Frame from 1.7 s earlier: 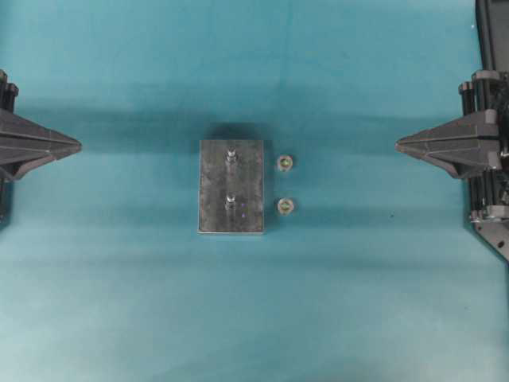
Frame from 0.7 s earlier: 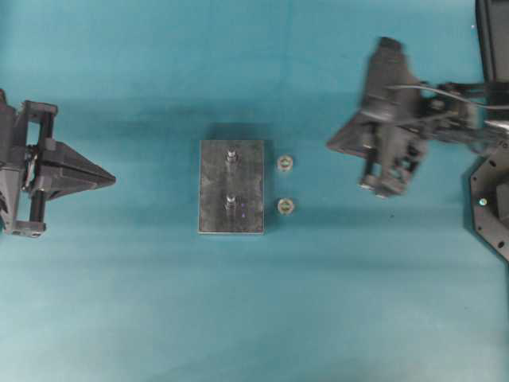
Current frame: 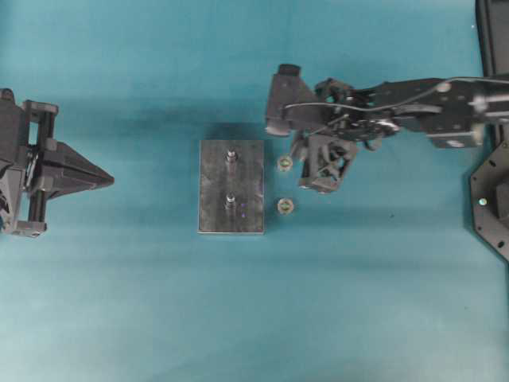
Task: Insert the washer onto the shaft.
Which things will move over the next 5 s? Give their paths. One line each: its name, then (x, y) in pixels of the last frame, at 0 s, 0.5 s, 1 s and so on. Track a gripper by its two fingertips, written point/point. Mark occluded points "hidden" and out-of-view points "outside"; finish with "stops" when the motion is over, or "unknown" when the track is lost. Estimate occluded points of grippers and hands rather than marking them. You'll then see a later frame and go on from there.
metal washer: (285, 163) (285, 163) (280, 162) (267, 158) (255, 154) (243, 152) (234, 154) (231, 155) stops
robot's right gripper: (291, 157)/(295, 137) (284, 175)/(290, 138) (281, 174)/(285, 145) (286, 170)/(288, 154) (269, 157)/(271, 140) (235, 153)/(236, 135) (228, 151)/(228, 133) (230, 150)/(230, 132) (230, 151)/(231, 133) (231, 163)/(232, 132) (231, 174)/(232, 144)

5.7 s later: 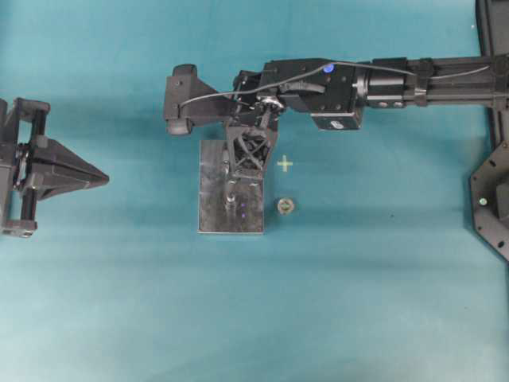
metal washer: (285, 206) (285, 206) (285, 206) (285, 206) (284, 206) (276, 203) (244, 192) (229, 195) stops
robot's right gripper: (233, 157)/(235, 130) (270, 181)/(270, 151) (288, 223)/(288, 191) (286, 222)/(288, 191) (287, 215)/(288, 199) (284, 209)/(285, 192) (246, 195)/(247, 177) (233, 202)/(233, 184) (234, 202)/(234, 185) (234, 207)/(234, 181) (234, 224)/(234, 187)

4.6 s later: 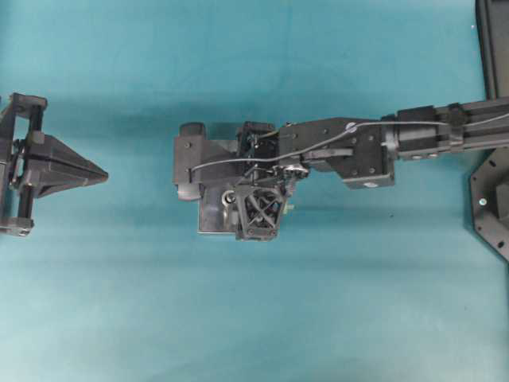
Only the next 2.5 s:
robot's right gripper: (234, 213)/(235, 176) (234, 225)/(234, 187) (225, 204)/(227, 171) (235, 215)/(235, 181) (238, 222)/(238, 188) (260, 196)/(261, 161)

